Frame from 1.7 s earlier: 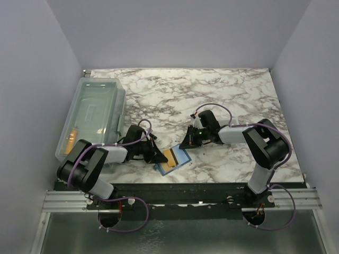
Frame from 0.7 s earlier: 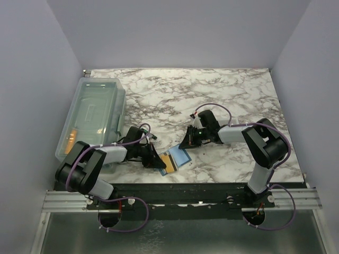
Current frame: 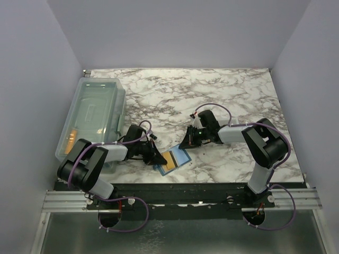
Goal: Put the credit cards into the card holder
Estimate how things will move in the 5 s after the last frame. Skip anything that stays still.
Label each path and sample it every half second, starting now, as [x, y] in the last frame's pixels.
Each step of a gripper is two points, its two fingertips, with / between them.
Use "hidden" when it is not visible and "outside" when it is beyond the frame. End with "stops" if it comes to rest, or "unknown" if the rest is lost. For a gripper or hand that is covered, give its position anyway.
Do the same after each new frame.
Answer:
gold credit card: [168, 160] [169, 159] [170, 158] [172, 159] [171, 159] [170, 158] [170, 157] [172, 155] [173, 155] stops
robot's left gripper: [167, 162]/[167, 162] [166, 159]/[166, 159] [167, 160]/[167, 159] [169, 160]/[171, 157] [170, 158]/[170, 158] [168, 158]/[168, 158] [167, 157]/[168, 157] [170, 155]/[170, 155] [172, 156]/[175, 152] [164, 157]/[173, 150] [169, 155]/[171, 154]

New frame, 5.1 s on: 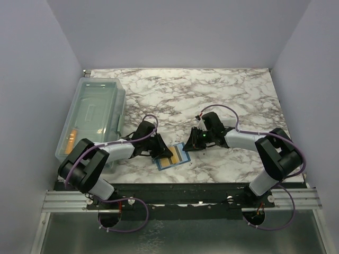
robot's left gripper: [170, 155]/[172, 154] [174, 153]/[177, 151] [172, 154]/[174, 153] [175, 154]/[177, 153] [175, 154]/[176, 154] [175, 155]/[176, 154] [173, 155]/[175, 154] [165, 153]/[170, 151] [165, 159]/[167, 158] stops
robot's right gripper: [183, 149]/[185, 150] [182, 149]/[185, 150] [182, 150]/[186, 151] [182, 150]/[185, 152] [183, 152]/[187, 153] [182, 152]/[185, 154] [176, 148]/[179, 150] [176, 149]/[180, 151] [182, 152]/[185, 153] [183, 154]/[186, 155] [179, 154]/[183, 155]

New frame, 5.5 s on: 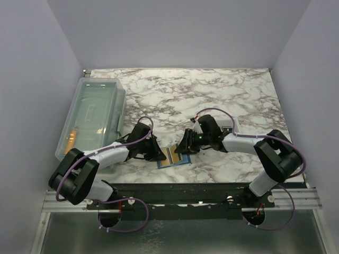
gold credit card: [176, 153] [167, 157] stops
gold credit card: hidden hidden [214, 131] [214, 131] hidden hidden [209, 138] [207, 138] [207, 138] [207, 138] [203, 140]
robot's left gripper: [164, 158]/[166, 157] [156, 153]/[159, 152] [157, 145]/[166, 140] [187, 135]/[196, 132] [197, 139]/[204, 135] [200, 138]/[206, 135] [198, 136]/[205, 131] [199, 134]/[202, 131] [199, 135]/[203, 131] [201, 137]/[203, 135] [203, 132]/[203, 132]
robot's right gripper: [175, 152]/[178, 153] [162, 152]/[168, 154] [198, 118]/[206, 122] [212, 127]/[226, 132] [209, 130]/[223, 134] [209, 130]/[218, 133] [206, 131]/[214, 135] [206, 131]/[214, 135] [206, 131]/[213, 135] [206, 131]/[213, 135] [210, 125]/[221, 129]

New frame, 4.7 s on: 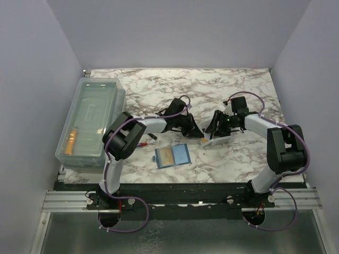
gold credit card: [207, 138] [200, 141] [194, 143] [189, 147] [188, 153] [186, 157] [182, 157] [181, 157] [181, 157] [179, 157] [177, 156]
robot's left gripper: [203, 136]/[203, 135] [202, 127]/[202, 127] [189, 131]/[189, 131] [182, 146]/[182, 146] [181, 149]/[181, 149] [152, 150]/[163, 150] [151, 154]/[162, 151] [155, 154]/[163, 152] stops
robot's right gripper: [206, 132]/[213, 135] [215, 112]/[230, 116] [197, 123]/[203, 121] [187, 148]/[187, 148] [185, 151]/[185, 151] [186, 159]/[186, 159] [181, 154]/[181, 154] [180, 156]/[180, 156] [180, 154]/[180, 154] [179, 155]/[179, 155] [176, 153]/[176, 153]

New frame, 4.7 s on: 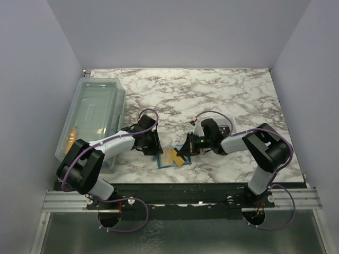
gold credit card: [179, 157] [176, 155] [175, 154] [174, 154] [175, 154] [176, 153] [175, 153] [174, 154] [172, 156] [171, 157] [171, 159]
robot's left gripper: [156, 154]/[162, 152] [157, 154]/[163, 152] [158, 155]/[163, 153] [158, 155]/[163, 153] [159, 156]/[163, 153] [160, 157]/[165, 154] [160, 160]/[165, 156] [160, 160]/[165, 156] [160, 160]/[166, 155] [158, 162]/[164, 158] [159, 161]/[163, 159]
robot's right gripper: [177, 155]/[177, 155] [175, 151]/[175, 151] [175, 151]/[175, 151] [174, 151]/[174, 151] [175, 150]/[175, 150] [176, 150]/[176, 150] [177, 149]/[177, 149] [173, 151]/[173, 151] [171, 151]/[176, 151] [170, 149]/[178, 148] [166, 155]/[172, 153]

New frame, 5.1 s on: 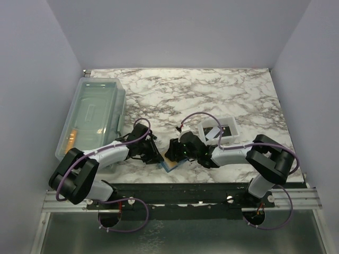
robot's left gripper: [159, 161]/[163, 159] [159, 161]/[163, 159] [158, 161]/[165, 157] [154, 156]/[166, 152] [179, 140]/[189, 137] [197, 138]/[203, 135] [197, 140]/[203, 137] [192, 134]/[200, 130] [203, 131]/[210, 129] [207, 131]/[210, 130] [209, 128]/[209, 128]
robot's right gripper: [165, 155]/[172, 153] [163, 155]/[171, 153] [169, 151]/[179, 150] [205, 115]/[219, 119] [213, 125]/[227, 131] [207, 127]/[215, 131] [207, 128]/[210, 130] [208, 127]/[208, 127] [208, 126]/[208, 126] [208, 126]/[208, 126] [210, 122]/[215, 125]

